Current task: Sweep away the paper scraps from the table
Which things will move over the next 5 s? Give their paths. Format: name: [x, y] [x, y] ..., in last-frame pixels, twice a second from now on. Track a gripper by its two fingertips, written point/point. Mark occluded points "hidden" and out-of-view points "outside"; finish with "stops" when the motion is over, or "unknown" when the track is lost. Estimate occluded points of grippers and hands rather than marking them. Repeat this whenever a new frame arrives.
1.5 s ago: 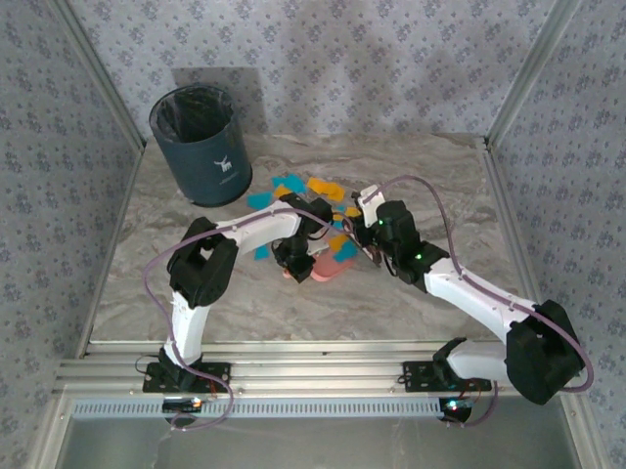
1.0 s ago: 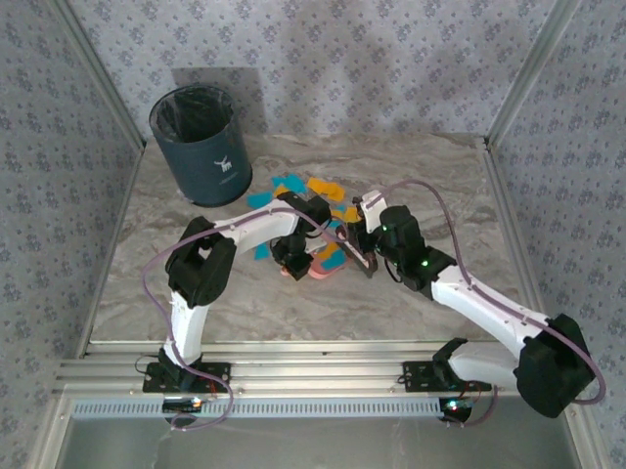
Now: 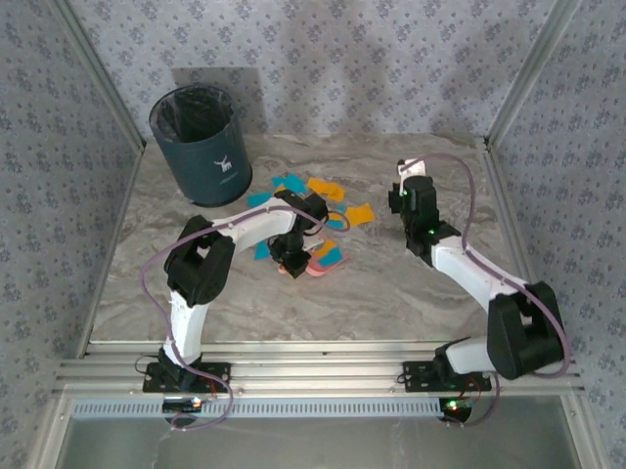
pink dustpan: [318, 255] [316, 254] [314, 253] [313, 253] [311, 252] [309, 251] [307, 249] [306, 249] [305, 248] [304, 246] [303, 234]
brown hand brush: [407, 203] [385, 209] [363, 216] [356, 229] [352, 238] [352, 225] [351, 213] [346, 217] [340, 225] [338, 232] [358, 235]
blue paper scrap: [331, 257] [329, 256] [328, 255] [323, 257] [318, 259] [315, 257] [313, 255] [311, 254] [311, 255] [310, 252] [308, 240]
orange paper scrap: [325, 248] [323, 247] [322, 246] [318, 250] [313, 253] [310, 251] [307, 249] [306, 249] [305, 250] [304, 248] [301, 235]
orange paper scrap: [360, 214] [351, 220] [343, 226] [334, 239] [325, 251] [322, 248] [319, 245] [318, 245] [317, 247] [317, 246] [315, 232]
orange paper scrap: [335, 216] [332, 217] [329, 219] [325, 221] [322, 224] [321, 222] [320, 221] [317, 224] [314, 229] [311, 230] [308, 218]
blue paper scrap: [335, 219] [331, 221] [327, 222] [325, 224] [324, 225] [323, 224] [322, 224] [319, 227] [314, 232] [311, 233] [308, 222]
robot's right gripper: [401, 182]/[410, 181] [372, 180]/[379, 177] [348, 192]/[355, 188] [337, 208]/[344, 204] [337, 219]/[343, 215] [349, 203]/[356, 199] [340, 185]/[347, 182] [324, 192]/[330, 188] [321, 206]/[327, 200] [321, 210]/[327, 205] [356, 202]/[364, 199]

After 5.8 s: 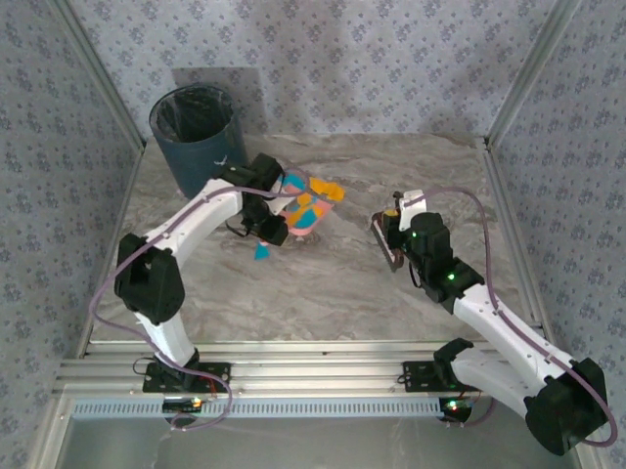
pink dustpan: [301, 214] [293, 188] [272, 142] [247, 112] [224, 94] [214, 91] [211, 93] [208, 94] [204, 93] [201, 92] [199, 92]
blue paper scrap: [305, 220] [296, 192] [274, 146] [247, 117] [222, 98] [211, 96] hidden hidden hidden hidden hidden
orange paper scrap: [297, 216] [287, 190] [265, 145] [238, 117] [213, 101] [203, 99] hidden hidden hidden hidden hidden
orange paper scrap: [312, 211] [303, 184] [281, 137] [253, 107] [225, 89] [212, 88] [207, 93] [202, 96] [198, 97] stops
orange paper scrap: [304, 199] [291, 170] [266, 123] [238, 97] [212, 83] [202, 85] [200, 92] [197, 97] [194, 99] [193, 97] hidden
blue paper scrap: [303, 204] [293, 176] [270, 130] [242, 103] [216, 90] [205, 92] hidden hidden hidden hidden hidden
robot's left gripper: [273, 239]/[280, 243] [269, 219]/[276, 221] [257, 181]/[265, 181] [240, 152]/[247, 150] [225, 136]/[230, 131] [222, 129]/[225, 123] [221, 130]/[223, 123] [221, 124]/[222, 116] [221, 124]/[220, 116] [220, 119]/[218, 111] [218, 117]/[215, 109]

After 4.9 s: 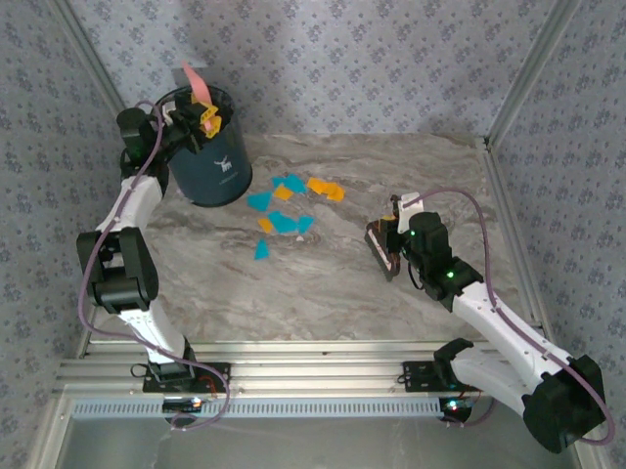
pink dustpan: [200, 93] [199, 87] [198, 82] [217, 107] [242, 141] [255, 165] [247, 165] stops
brown hand brush: [384, 246] [384, 246] [383, 246] [381, 249] [373, 251] [344, 245] [298, 232] [256, 225] [269, 227] [311, 223] [338, 222]
blue triangular paper scrap: [261, 251] [261, 251] [261, 251] [261, 251] [261, 251] [261, 251] [261, 251] [261, 251] [269, 248] [308, 247] [336, 246]
blue paper scrap: [283, 223] [283, 223] [283, 223] [283, 223] [283, 223] [283, 223] [283, 223] [283, 223] [286, 223] [310, 212] hidden
blue paper scrap: [304, 224] [304, 224] [304, 224] [304, 224] [304, 224] [304, 224] hidden [304, 224] [304, 224] hidden [351, 224]
robot's left gripper: [219, 117]/[216, 109] [216, 112]/[212, 104] [217, 111]/[215, 102] [229, 138]/[231, 131] [245, 179]/[252, 177] [244, 207]/[251, 206] [232, 202]/[240, 202] stops
robot's right gripper: [385, 218]/[393, 217] [385, 218]/[393, 217] [385, 218]/[393, 217] [384, 220]/[391, 219] [379, 221]/[387, 219] [355, 213]/[362, 212] [310, 195]/[316, 196] [275, 187]/[280, 189] [291, 192]/[296, 194] [336, 193]/[341, 196] [364, 190]/[370, 193]

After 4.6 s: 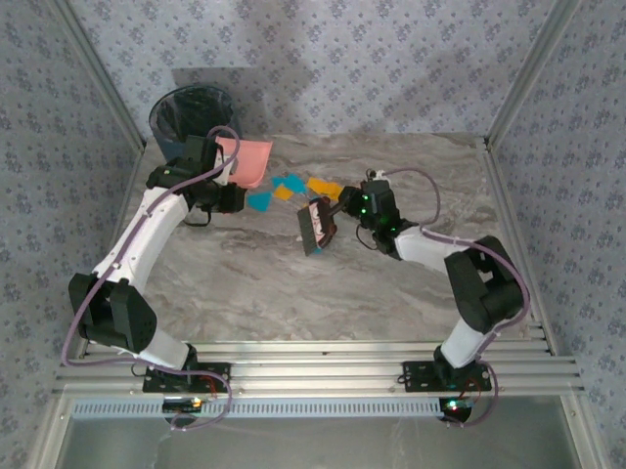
pink dustpan: [246, 164] [246, 164] [246, 165] [247, 166] [248, 166] [249, 167] [252, 168] [262, 172] [274, 184] [288, 228] [299, 258]
brown hand brush: [319, 223] [342, 222] [331, 201] [319, 173] [332, 183] [345, 193] [358, 202] [373, 203] [389, 209] [407, 227] [402, 230]
blue triangular paper scrap: [316, 246] [341, 246] [341, 246] [341, 246] [340, 249] [339, 252] stops
blue paper scrap: [315, 210] hidden [343, 209] [343, 209] [349, 215] [354, 220] [359, 225] stops
blue paper scrap: hidden [351, 224] [351, 224] [351, 224] [352, 229] [353, 234] [354, 239] stops
orange paper scrap: [318, 186] [318, 186] hidden hidden hidden hidden hidden hidden [347, 211] stops
orange paper scrap: [334, 191] [334, 191] [334, 192] [335, 192] hidden hidden hidden hidden [360, 212] stops
robot's left gripper: [231, 202]/[239, 203] [231, 203]/[239, 203] [232, 204]/[240, 204] [232, 204]/[240, 204] [232, 204]/[240, 204] [233, 204]/[241, 205] [235, 206]/[244, 206] [242, 212]/[250, 213] [252, 215]/[260, 217] [261, 257]/[268, 260] [268, 282]/[275, 287]
robot's right gripper: [344, 192]/[350, 195] [364, 189]/[370, 192] [355, 164]/[360, 167] [347, 144]/[352, 148] [353, 150]/[357, 154] [373, 166]/[377, 170] [386, 178]/[391, 183] [378, 169]/[384, 172] [403, 176]/[410, 177] [408, 193]/[416, 193] [399, 194]/[407, 194]

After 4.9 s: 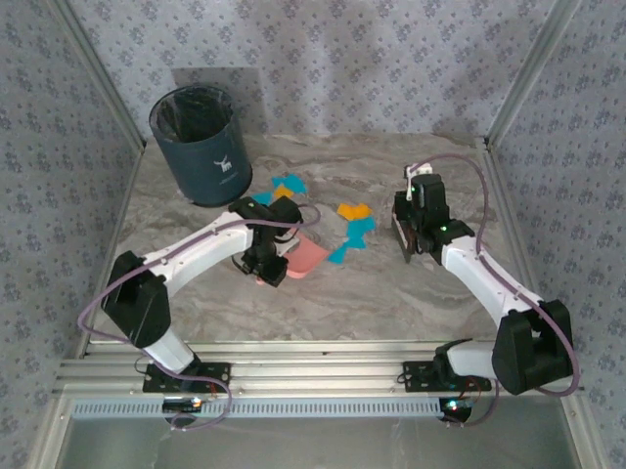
pink dustpan: [298, 256] [302, 266] [307, 276] [311, 281] [314, 278] [314, 272] [311, 269] [309, 265] stops
brown hand brush: [404, 230] [395, 231] [387, 233] [376, 236] [363, 238] [353, 246] [355, 250] [380, 229] [379, 208] [359, 204] [349, 211]
blue triangular paper scrap: [336, 255] [336, 255] [336, 256] [334, 258] [329, 262] [325, 262] [324, 260] stops
blue paper scrap: [360, 227] [359, 227] [358, 227] [351, 227] [335, 227] [327, 223] [327, 223] [330, 225] [330, 225] [329, 226] [325, 228]
blue paper scrap: [355, 241] [355, 241] [354, 241] [347, 242] [331, 243] [324, 244] [319, 245] stops
orange paper scrap: [347, 211] [347, 211] [346, 211] [344, 210] [338, 208] [338, 207] [339, 207] [339, 208] [339, 208] [336, 210] [328, 211]
orange paper scrap: [360, 212] [360, 212] [359, 212] [356, 213] [347, 214] hidden hidden [349, 216] [349, 216] [344, 218] [335, 217]
robot's left gripper: [266, 277]/[273, 282] [271, 291]/[278, 296] [273, 298]/[280, 303] [276, 299]/[283, 304] [281, 294]/[287, 299] [280, 290]/[287, 294] [279, 288]/[286, 292] stops
robot's right gripper: [403, 194]/[411, 193] [391, 196]/[399, 195] [384, 197]/[392, 196] [370, 201]/[377, 200] [354, 209]/[361, 207] [339, 220]/[346, 216] [342, 226]/[349, 223] [388, 197]/[396, 196] [380, 173]/[387, 172] [348, 176]/[355, 173] [335, 186]/[342, 182]

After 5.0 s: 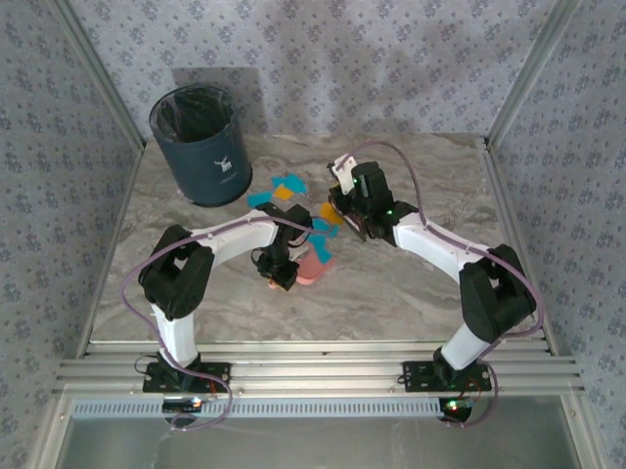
pink dustpan: [308, 264] [308, 264] [307, 264] [306, 264] [306, 264] [306, 264] [306, 264] [309, 265] [314, 266] [319, 267] [324, 268]
brown hand brush: [348, 212] [344, 225] [345, 241] [354, 240] [353, 231] [345, 222] [339, 221] [344, 228] [355, 233] [367, 239] [371, 244]
blue triangular paper scrap: [323, 256] [321, 257] [317, 261] [314, 263] [314, 264] [314, 264] [311, 267] [310, 271] [313, 274] [316, 276] [321, 278]
blue paper scrap: [325, 229] [318, 236] [313, 242] [311, 243] [310, 243] [310, 243] [309, 247] [311, 251] [316, 254] [322, 255] [330, 256]
blue paper scrap: [318, 241] [314, 244] [312, 250] [310, 253] [310, 253] [310, 253] [308, 258] [308, 263] [312, 265] [317, 267] [325, 268]
orange paper scrap: [328, 211] [323, 218] [322, 223] [320, 225] [320, 226] [320, 226] [319, 230] [322, 237] [327, 243] [332, 246] [335, 243]
orange paper scrap: [335, 217] [329, 226] [327, 239] [325, 245] [325, 245] [325, 245] [323, 249] [325, 255] [329, 260] [335, 264] [343, 266]
robot's left gripper: [276, 284]/[283, 288] [276, 284]/[283, 288] [276, 284]/[283, 288] [275, 284]/[282, 288] [275, 284]/[281, 288] [275, 284]/[282, 288] [275, 284]/[282, 288] [275, 284]/[282, 288] [276, 285]/[283, 290] [289, 284]/[294, 289] [291, 286]/[297, 291]
robot's right gripper: [335, 187]/[341, 183] [329, 202]/[335, 197] [328, 219]/[334, 214] [339, 219]/[346, 215] [360, 197]/[368, 195] [343, 189]/[350, 186] [326, 198]/[332, 194] [322, 209]/[329, 205] [331, 212]/[338, 208] [372, 211]/[380, 210] [370, 213]/[377, 212]

